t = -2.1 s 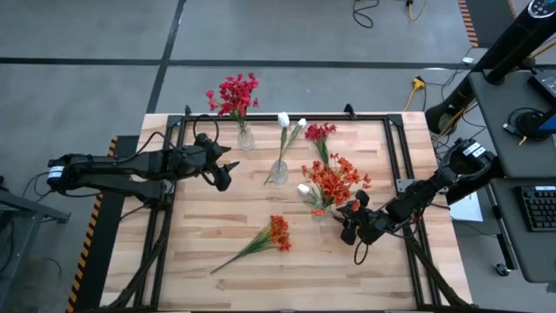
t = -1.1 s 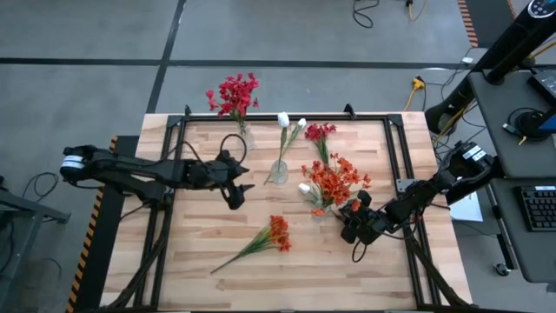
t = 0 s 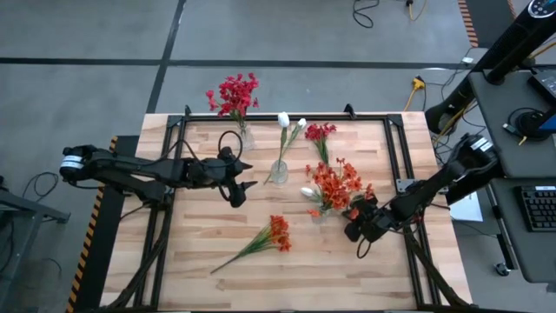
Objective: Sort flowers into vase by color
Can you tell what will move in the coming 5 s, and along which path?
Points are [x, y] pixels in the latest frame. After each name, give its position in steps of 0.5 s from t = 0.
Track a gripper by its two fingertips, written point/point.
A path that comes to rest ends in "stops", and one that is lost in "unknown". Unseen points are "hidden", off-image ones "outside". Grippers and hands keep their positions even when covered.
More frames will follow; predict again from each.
white tulip: [328, 203] [330, 197] [337, 174] [351, 149] [356, 137] [363, 123] [346, 117] [306, 167] [277, 191] [261, 186] [258, 181]
robot's left gripper: [252, 167]/[257, 181] [253, 167]/[257, 181] [254, 165]/[259, 179] [260, 156]/[264, 172] [262, 152]/[265, 169] [269, 153]/[270, 172] [288, 162]/[287, 181] [287, 171]/[284, 192] [276, 178]/[269, 201] [273, 177]/[266, 200] [271, 179]/[268, 192]
robot's right gripper: [343, 213]/[343, 213] [342, 206]/[342, 206] [347, 183]/[347, 183] [356, 161]/[356, 161] [362, 149]/[362, 149] [372, 134]/[372, 134] [363, 130]/[363, 130] [323, 179]/[323, 179] [297, 195]/[297, 195] [282, 188]/[282, 188] [280, 183]/[280, 183]

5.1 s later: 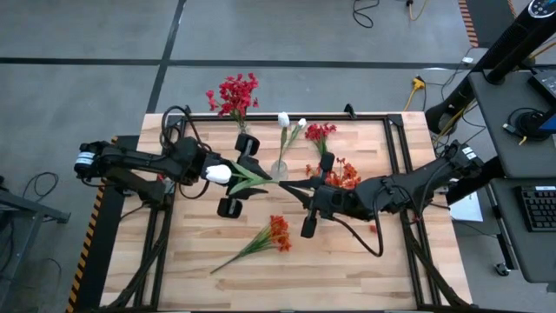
white tulip: [258, 181] [258, 180] [259, 174] [248, 158] [248, 156] [259, 152] [271, 147] [277, 146] [279, 147] stops
robot's left gripper: [271, 181]/[268, 190] [270, 185]/[269, 185] [275, 177]/[275, 177] [257, 159]/[257, 160] [252, 154]/[252, 155] [267, 151]/[267, 152] [280, 144]/[280, 144] [281, 141]/[281, 141] [284, 142]/[284, 143] stops
robot's right gripper: [280, 183]/[280, 183] [279, 185]/[280, 181] [286, 176]/[292, 162] [297, 167]/[305, 151] [317, 156]/[324, 140] [326, 137]/[335, 124] stops

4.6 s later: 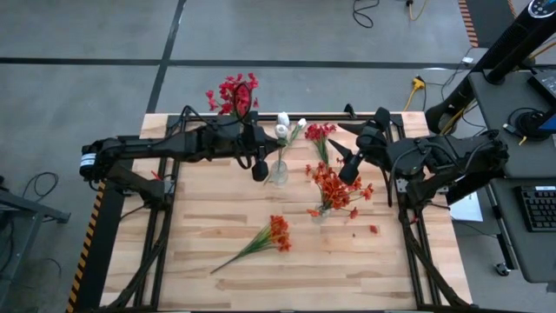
robot's left gripper: [284, 143]/[284, 144] [285, 144]/[285, 145] [284, 143]/[284, 144] [283, 141]/[284, 144] [281, 140]/[283, 146] [271, 142]/[274, 153] [261, 159]/[263, 171] [251, 182]/[252, 194] [243, 205]/[244, 218] [243, 220]/[245, 231] [246, 225]/[248, 237]
robot's right gripper: [328, 139]/[337, 126] [328, 139]/[337, 126] [328, 139]/[337, 126] [328, 139]/[337, 126] [328, 139]/[337, 126] [328, 139]/[336, 126] [332, 130]/[342, 119] [333, 129]/[343, 117] [348, 135]/[358, 126] [364, 144]/[374, 136] [359, 128]/[369, 122]

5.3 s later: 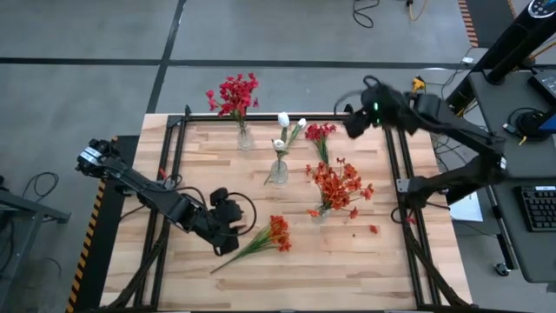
red flower bunch: [321, 150] [321, 150] [321, 150] [321, 150] [321, 150] [321, 150] [321, 150] [321, 150] [321, 149] [325, 136] [331, 108]
robot's left gripper: [243, 212]/[246, 224] [245, 211]/[244, 223] [246, 207]/[245, 219] [249, 193]/[249, 206] [249, 188]/[250, 201] [247, 178]/[249, 191] [242, 167]/[246, 180] [244, 169]/[247, 181] [244, 169]/[247, 181] [244, 169]/[247, 182] [254, 181]/[255, 196]
robot's right gripper: [354, 113]/[362, 108] [345, 123]/[354, 118] [332, 142]/[342, 134] [322, 151]/[332, 143] [322, 154]/[332, 146] [322, 159]/[332, 152] [324, 152]/[330, 148] [325, 154]/[330, 151] [327, 153]/[329, 152] [328, 145]/[328, 144] [336, 101]/[336, 101]

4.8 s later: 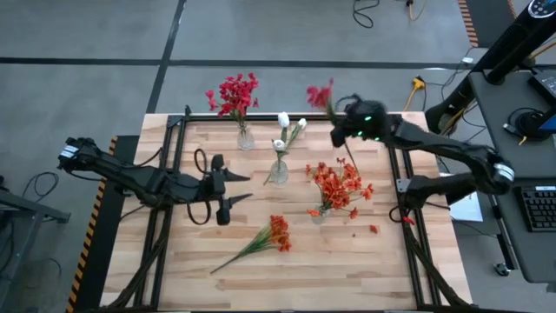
red flower bunch: [331, 116] [331, 95] [325, 83] [294, 109] [263, 134] [245, 152] [248, 153] [222, 159] [211, 146] [213, 139] [216, 130]
robot's left gripper: [251, 180]/[253, 194] [254, 179]/[255, 193] [257, 172]/[260, 190] [261, 166]/[263, 186] [281, 168]/[283, 188] [281, 174]/[281, 175] [277, 175]/[277, 176] [259, 169]/[259, 169] [240, 163]/[240, 163] [241, 153]/[241, 154] [244, 147]/[244, 147]
robot's right gripper: [332, 119]/[333, 119] [332, 90]/[332, 89] [318, 111]/[318, 110] [283, 141]/[283, 140] [254, 160]/[254, 159] [253, 165]/[253, 164] [255, 168]/[253, 156] [265, 164]/[264, 146] [253, 160]/[254, 141] [236, 154]/[237, 133] [227, 150]/[227, 129]

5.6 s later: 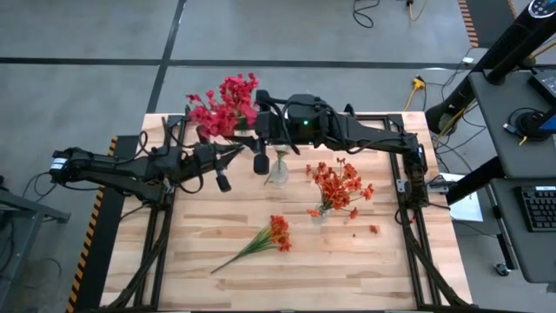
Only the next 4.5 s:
red flower bunch: [220, 120] [204, 123] [214, 121] [218, 117] [234, 73] [251, 46] [252, 50] [249, 55] [246, 56] [243, 57]
robot's left gripper: [244, 146]/[244, 146] [243, 142]/[243, 142] [247, 140]/[247, 140] [246, 138]/[247, 140] [235, 134]/[242, 145] [234, 143]/[241, 153] [230, 137]/[239, 148] [232, 127]/[242, 139] [241, 123]/[250, 134] [243, 123]/[249, 130]
robot's right gripper: [227, 136]/[227, 130] [227, 146]/[227, 131] [224, 140]/[225, 130] [225, 131]/[225, 130] [231, 93]/[231, 93] [244, 72]/[244, 72] [245, 85]/[245, 84] [244, 76]/[244, 75] [238, 81]/[238, 80] [238, 83]/[238, 82]

